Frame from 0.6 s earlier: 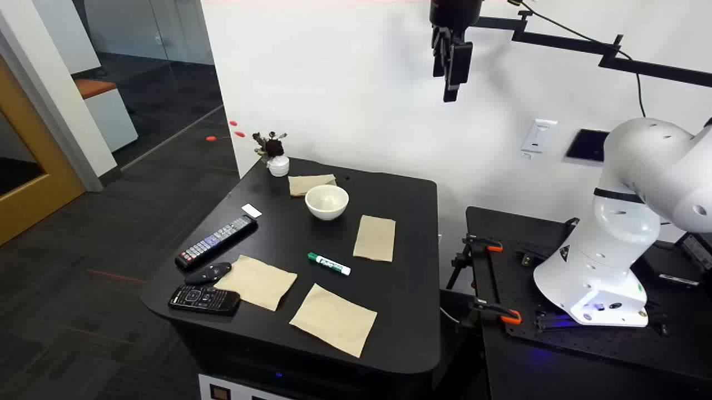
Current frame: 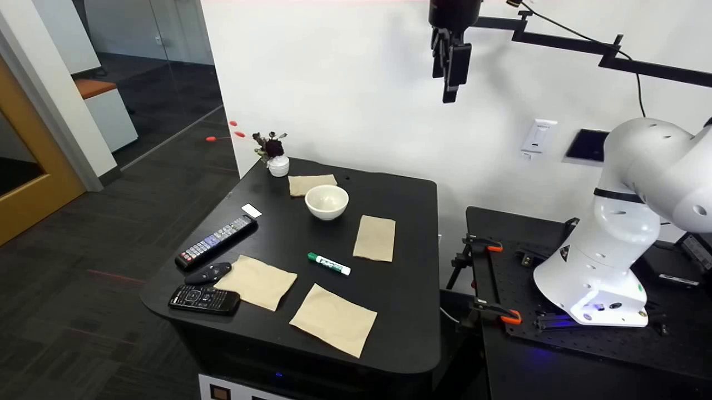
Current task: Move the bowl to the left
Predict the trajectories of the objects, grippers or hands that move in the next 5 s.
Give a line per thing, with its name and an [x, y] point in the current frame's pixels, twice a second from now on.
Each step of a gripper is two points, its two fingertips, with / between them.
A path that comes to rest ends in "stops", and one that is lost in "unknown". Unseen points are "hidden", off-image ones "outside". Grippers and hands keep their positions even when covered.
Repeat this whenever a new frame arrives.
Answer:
gripper: [436, 78]/[447, 101] [417, 102]/[421, 124] [381, 133]/[377, 155] [362, 155]/[358, 176] [360, 157]/[354, 179] [345, 174]/[338, 195] [343, 187]/[336, 208] [337, 193]/[328, 214] [331, 197]/[320, 217] [326, 201]/[316, 220] [320, 211]/[316, 217]

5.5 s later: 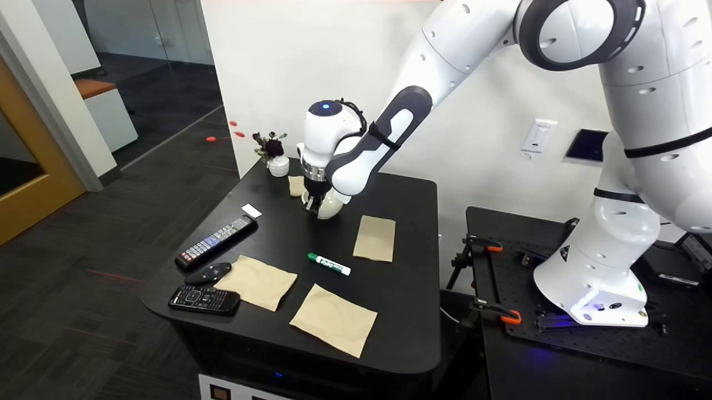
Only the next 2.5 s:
white bowl: [323, 201] [312, 212] [299, 229] [287, 246] stops
gripper: [316, 212]/[315, 214] [307, 222]/[305, 224] [291, 244]/[290, 247] [284, 260]/[283, 264] [283, 249]/[278, 269] [285, 215]/[278, 242]

